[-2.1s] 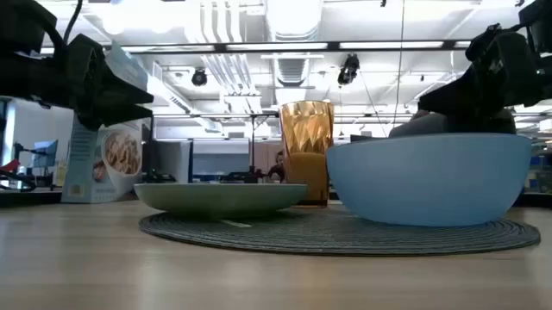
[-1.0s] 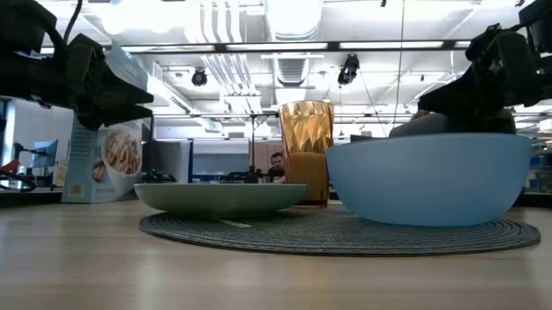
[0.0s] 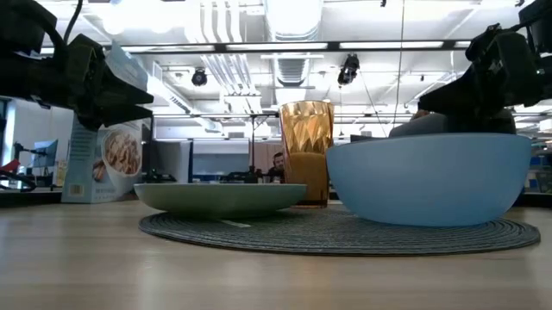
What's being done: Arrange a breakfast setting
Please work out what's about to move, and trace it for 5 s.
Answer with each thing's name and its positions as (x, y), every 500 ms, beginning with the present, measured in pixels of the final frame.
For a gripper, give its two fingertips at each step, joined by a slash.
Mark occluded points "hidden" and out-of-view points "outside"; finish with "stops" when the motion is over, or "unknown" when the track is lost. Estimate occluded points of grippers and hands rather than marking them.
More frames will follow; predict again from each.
robot's right gripper: (420, 119)/(419, 121) (420, 119)/(419, 121) (420, 119)/(419, 121) (420, 119)/(419, 121) (420, 119)/(419, 121) (420, 119)/(419, 121) (419, 117)/(418, 120) (417, 111)/(416, 115) (409, 79)/(409, 84) (404, 35)/(403, 42) (391, 30)/(392, 42)

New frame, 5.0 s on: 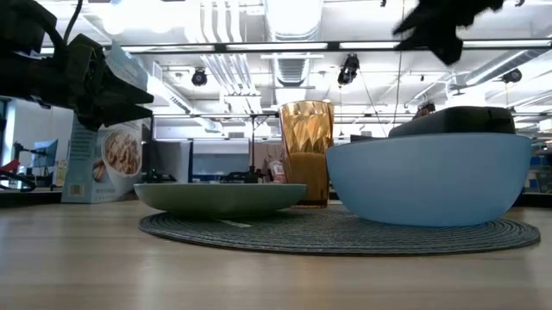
amber drinking glass: (306, 154) (306, 154) (306, 154) (306, 154) (306, 154) (306, 154) (306, 154) (313, 154) (330, 156) (344, 157) (357, 158)
robot's right gripper: (391, 30)/(392, 42) (366, 50)/(366, 60) (346, 70)/(340, 71) (337, 97)/(328, 94) (323, 105)/(315, 101) (322, 116)/(315, 111) (321, 113)/(317, 112) (319, 113)/(319, 113) (335, 117)/(335, 117) (359, 118)/(359, 118) (359, 122)/(359, 122)

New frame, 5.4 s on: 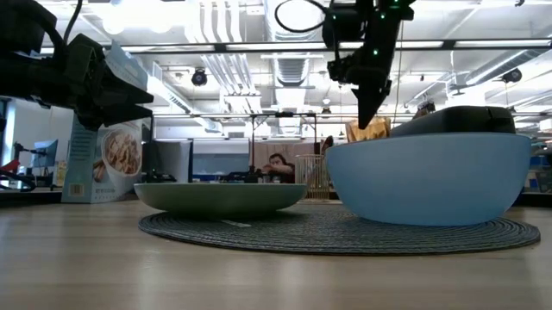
robot's left gripper: (149, 114)/(150, 101) (149, 114)/(150, 101) (149, 114)/(150, 101) (149, 114)/(150, 101) (149, 114)/(150, 101) (149, 114)/(150, 101) (149, 114)/(150, 101) (149, 114)/(150, 101) (150, 112)/(151, 100) (150, 106)/(154, 88) (150, 110)/(155, 91)
robot's right gripper: (362, 127)/(362, 127) (363, 132)/(363, 132) (360, 137)/(360, 137) (364, 133)/(364, 133) (364, 127)/(364, 127) (375, 94)/(376, 94) (372, 56)/(372, 57) (373, 10)/(369, 20) outside/(363, 12) (362, 8)/(359, 21) (362, 10)/(359, 22)

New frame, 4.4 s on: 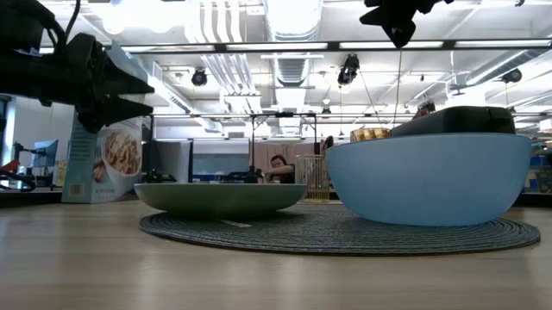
robot's left gripper: (151, 108)/(152, 90) (150, 108)/(155, 89) (149, 109)/(157, 85) (160, 71)/(157, 39) (182, 35)/(179, 5) (144, 78)/(160, 62) (156, 67)/(175, 50) (65, 112)/(94, 114) (56, 122)/(88, 125) (59, 122)/(89, 125) (57, 123)/(89, 131)
robot's right gripper: (364, 5)/(360, 18) (361, 11)/(359, 22) (361, 11)/(359, 22) (359, 18)/(358, 27) (369, 10)/(369, 19) (388, 36)/(390, 42) (390, 55)/(394, 63) (399, 53)/(404, 57) (401, 51)/(408, 55) (397, 58)/(403, 61) (391, 71)/(397, 73)

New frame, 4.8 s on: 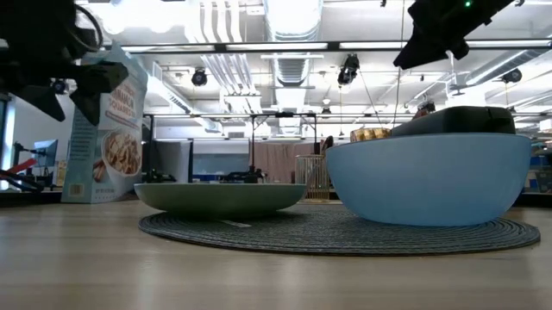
robot's left gripper: (63, 120)/(93, 124) (51, 121)/(92, 134) (53, 125)/(94, 139) (85, 141)/(121, 154) (80, 138)/(115, 154) (67, 140)/(103, 157) (62, 141)/(98, 159) (61, 149)/(99, 163) (60, 154)/(101, 163) (65, 170)/(104, 179) (70, 172)/(99, 179)
robot's right gripper: (393, 65)/(400, 68) (387, 81)/(393, 82) (381, 101)/(387, 101) (378, 125)/(383, 123) (374, 145)/(379, 140) (351, 94)/(354, 92) (329, 46)/(336, 50) (373, 34)/(379, 40) (399, 78)/(405, 82) (410, 83)/(416, 87) (425, 71)/(430, 76)

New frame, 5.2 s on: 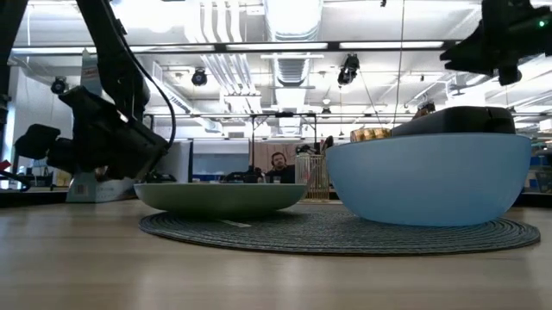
light blue cereal box: (109, 130) (122, 127) (143, 124) (154, 135) (154, 143) (152, 143) (152, 142) (152, 141) (127, 155) (103, 170) (86, 185)
pale green plate: (221, 200) (221, 200) (221, 200) (221, 200) (221, 200) (227, 200) (236, 200) (246, 200) stops
robot's left gripper: (73, 172)/(98, 178) (92, 164)/(109, 169) (106, 130)/(123, 136) (136, 83)/(151, 85) (126, 92)/(136, 93) (113, 100)/(137, 104) (113, 99)/(141, 103) (126, 90)/(153, 92) (136, 80)/(164, 79) (136, 72)/(164, 71) (150, 69)/(176, 68)
robot's right gripper: (432, 71)/(437, 77) (431, 105)/(436, 109) (433, 115)/(435, 111) stops

